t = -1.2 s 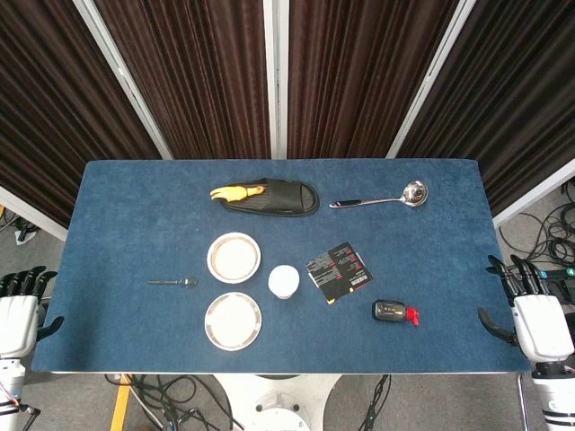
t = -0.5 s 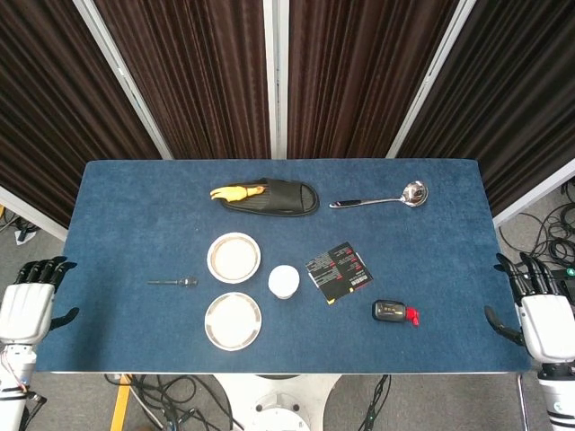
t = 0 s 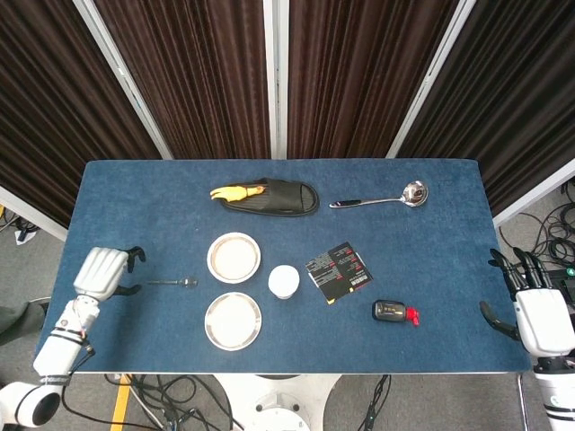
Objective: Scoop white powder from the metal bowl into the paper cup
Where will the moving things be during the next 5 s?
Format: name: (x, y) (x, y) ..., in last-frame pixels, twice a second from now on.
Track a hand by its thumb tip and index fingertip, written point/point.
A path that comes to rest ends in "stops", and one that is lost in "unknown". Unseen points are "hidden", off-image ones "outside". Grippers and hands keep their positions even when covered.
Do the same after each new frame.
clear plastic spoon: (174, 282) (174, 282) (174, 282) (174, 282) (174, 282) (174, 269) (197, 245) (219, 239) (218, 241) (220, 242) (224, 249)
left robot hand: (141, 287)/(144, 260) (163, 286)/(164, 270) (164, 287)/(165, 276) (163, 286)/(164, 277) (162, 285)/(163, 277) (158, 267)/(163, 262) (181, 241)/(186, 233) (212, 237)/(217, 229) (213, 238)/(218, 232) (215, 240)/(221, 233) (219, 246)/(225, 240)
right robot hand: (482, 303)/(491, 250) (481, 303)/(490, 250) (482, 304)/(491, 251) (482, 304)/(491, 251) (482, 305)/(491, 252) (486, 305)/(497, 252) (491, 304)/(502, 251) (494, 304)/(507, 251) stops

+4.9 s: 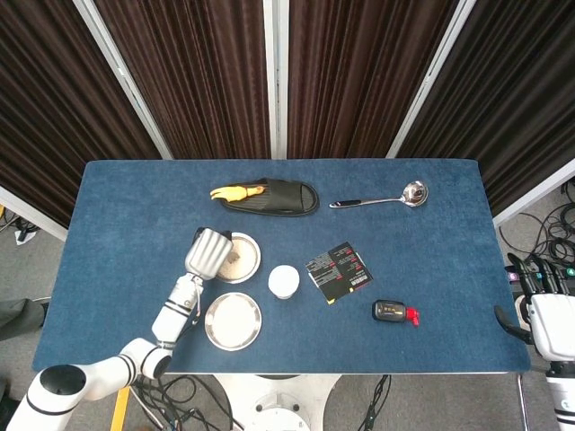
clear plastic spoon: (226, 249) (220, 249) (218, 249) (234, 250) (258, 260) (266, 265) (271, 268) (274, 271) (267, 266) (234, 287) (227, 310)
left robot hand: (221, 247)/(227, 241) (209, 245)/(214, 237) (201, 245)/(205, 238) (218, 245)/(222, 238) (244, 255)/(250, 247) (256, 260)/(262, 251) (266, 265)/(274, 259) (272, 268)/(282, 263) (257, 260)/(263, 251) (219, 280)/(225, 272) (218, 303)/(229, 292)

